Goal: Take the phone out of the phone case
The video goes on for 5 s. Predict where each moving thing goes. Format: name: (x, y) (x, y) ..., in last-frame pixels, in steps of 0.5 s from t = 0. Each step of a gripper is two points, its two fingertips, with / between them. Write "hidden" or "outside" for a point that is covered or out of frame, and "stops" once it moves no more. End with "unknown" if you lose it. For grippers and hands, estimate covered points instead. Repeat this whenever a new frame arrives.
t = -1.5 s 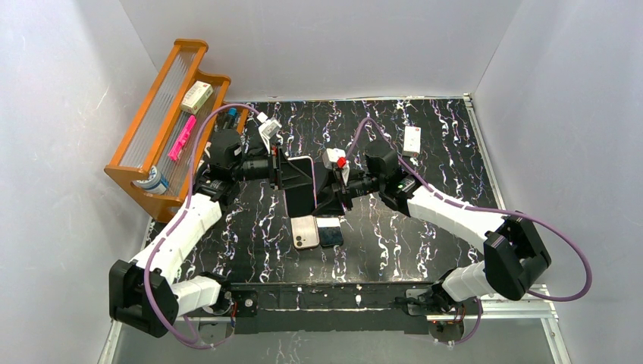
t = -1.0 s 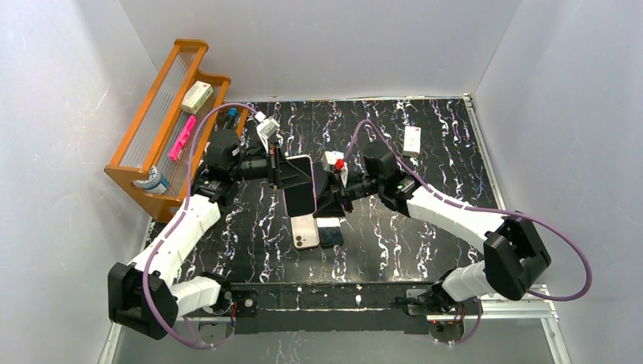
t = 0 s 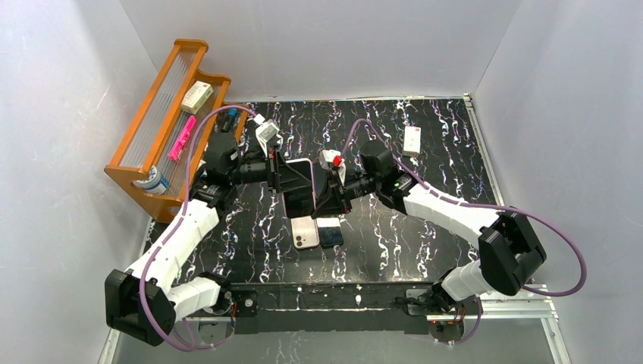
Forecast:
black phone: (298, 189) (299, 188) (299, 186) (298, 182) (298, 185) (299, 178) (299, 175) (302, 174) (310, 173) (319, 159) (324, 153)
pink phone case: (298, 189) (299, 188) (299, 186) (298, 182) (298, 185) (299, 178) (299, 175) (302, 174) (310, 173) (319, 159) (324, 153)
robot's left gripper: (310, 181)/(311, 181) (311, 182)/(312, 183) (313, 180)/(313, 181) (307, 170)/(308, 170) (304, 172)/(304, 172) (302, 165)/(303, 165) (303, 162)/(303, 162) (308, 162)/(308, 162) (320, 163)/(320, 163) (314, 173)/(324, 175) (302, 180)/(316, 180)
robot's right gripper: (311, 215)/(311, 214) (311, 215)/(311, 214) (309, 207)/(309, 205) (314, 202)/(317, 189) (321, 197)/(332, 181) (318, 199)/(324, 198) (317, 196)/(321, 196) (316, 191)/(318, 189) (316, 194)/(316, 193) (324, 180)/(324, 180) (331, 170)/(331, 170)

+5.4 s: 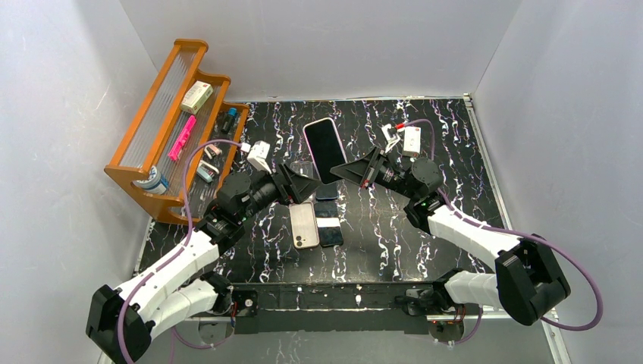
black phone: (325, 151) (325, 150) (326, 149) (328, 151) (326, 158) (333, 161) (347, 168) (353, 175) (351, 182) (346, 178) (347, 178)
pink phone case: (325, 151) (325, 150) (326, 149) (328, 152) (326, 158) (296, 164) (281, 182) (276, 189) (279, 187) stops
robot's left gripper: (307, 181)/(320, 180) (309, 183)/(321, 182) (313, 181)/(324, 180) (322, 173)/(327, 172) (322, 175)/(323, 175) (285, 180)/(285, 180) (267, 196)/(268, 196) (266, 204)/(266, 204) (270, 199)/(270, 199) (272, 196)/(274, 196) (260, 198)/(279, 194)
robot's right gripper: (331, 169)/(331, 169) (332, 168)/(332, 168) (332, 168)/(333, 168) (333, 171)/(333, 171) (332, 177)/(332, 177) (341, 178)/(342, 178) (356, 178)/(357, 178) (355, 190)/(356, 191) (353, 191)/(355, 192) (348, 190)/(349, 191) (342, 187)/(353, 193)

